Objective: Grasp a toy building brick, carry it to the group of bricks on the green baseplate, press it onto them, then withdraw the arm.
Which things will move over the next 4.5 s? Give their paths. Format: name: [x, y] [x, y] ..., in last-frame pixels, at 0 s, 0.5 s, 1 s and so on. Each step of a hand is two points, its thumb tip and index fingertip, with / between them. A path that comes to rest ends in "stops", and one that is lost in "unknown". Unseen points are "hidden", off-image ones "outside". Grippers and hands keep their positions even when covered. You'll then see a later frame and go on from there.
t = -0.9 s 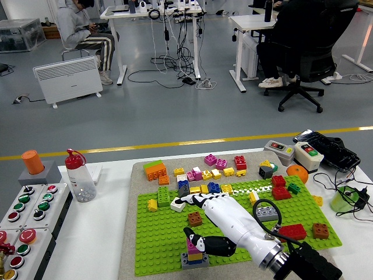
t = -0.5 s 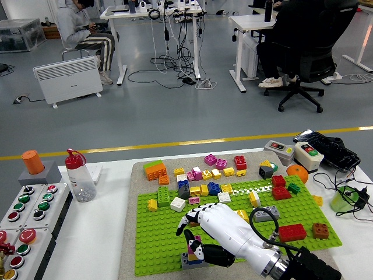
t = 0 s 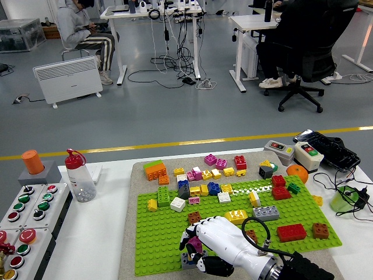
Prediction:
white and black five-fingered robot hand: [188, 245]/[181, 249] [190, 249]/[183, 253] [191, 246]/[184, 250] [196, 217]/[188, 220] [236, 171]/[235, 152] [303, 163]/[300, 147] [337, 165]/[341, 153] [353, 169]/[362, 162] [353, 173]/[362, 165] [351, 177]/[360, 170]

